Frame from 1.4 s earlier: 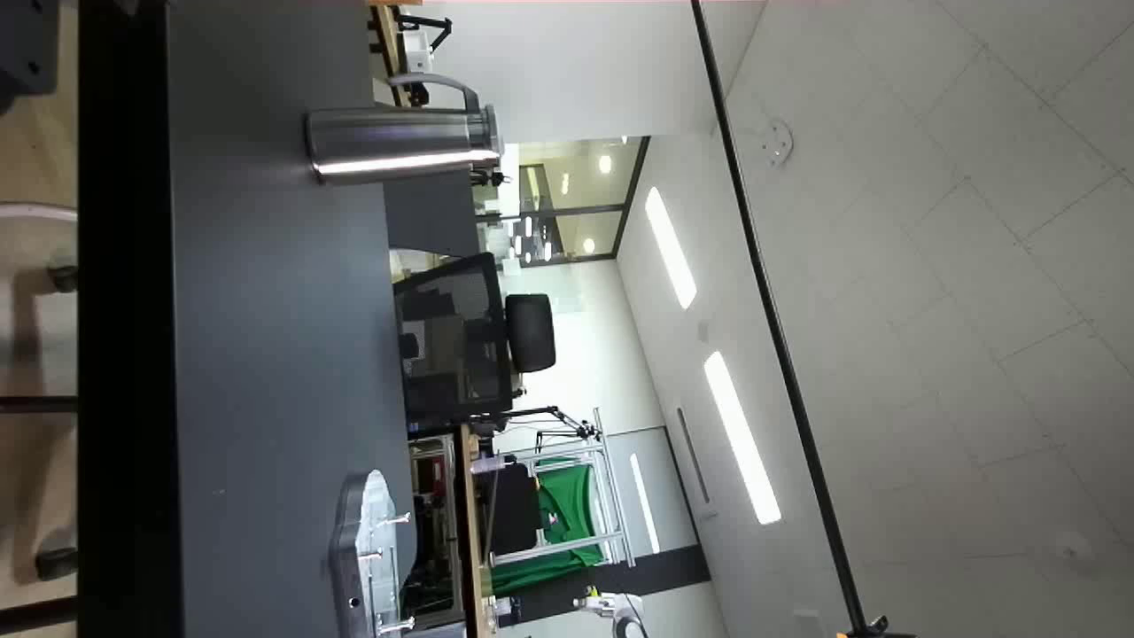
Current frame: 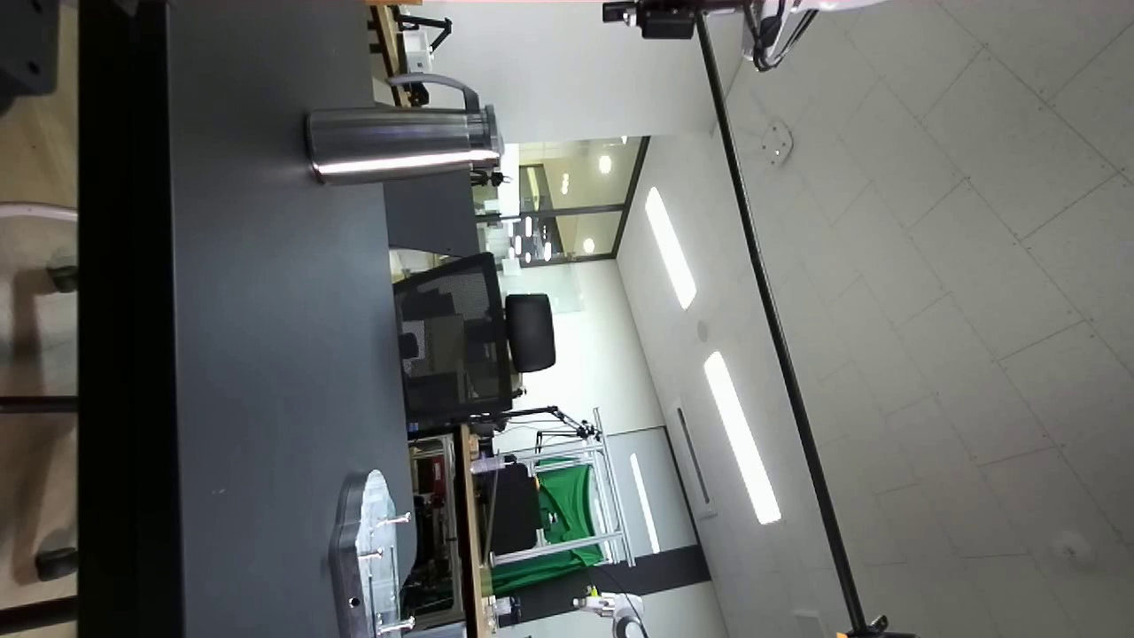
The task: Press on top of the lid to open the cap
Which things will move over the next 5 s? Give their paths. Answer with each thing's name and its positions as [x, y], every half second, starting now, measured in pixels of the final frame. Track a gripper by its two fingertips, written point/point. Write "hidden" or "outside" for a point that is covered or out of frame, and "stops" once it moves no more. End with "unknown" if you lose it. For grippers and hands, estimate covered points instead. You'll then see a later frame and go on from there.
black robot gripper: [602, 16]/[604, 9] [560, 92]/[562, 86] [535, 137]/[537, 132] [532, 136]/[534, 130] [523, 136]/[524, 130] [509, 138]/[511, 133] [501, 146]/[503, 141] [501, 151]/[503, 146] [501, 154]/[503, 149] [501, 158]/[503, 153] [501, 164]/[503, 158]

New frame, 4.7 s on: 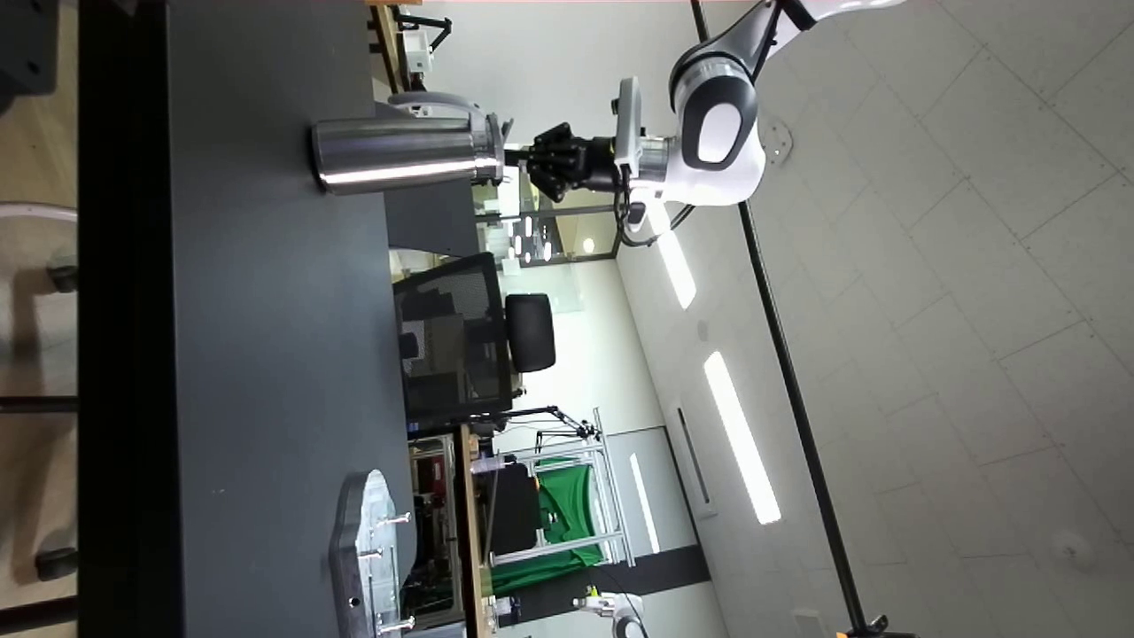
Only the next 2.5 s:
black robot gripper: [501, 159]/[503, 154] [501, 167]/[503, 162] [501, 175]/[503, 170] [501, 180]/[503, 175] [505, 175]/[506, 170] [526, 175]/[528, 170]

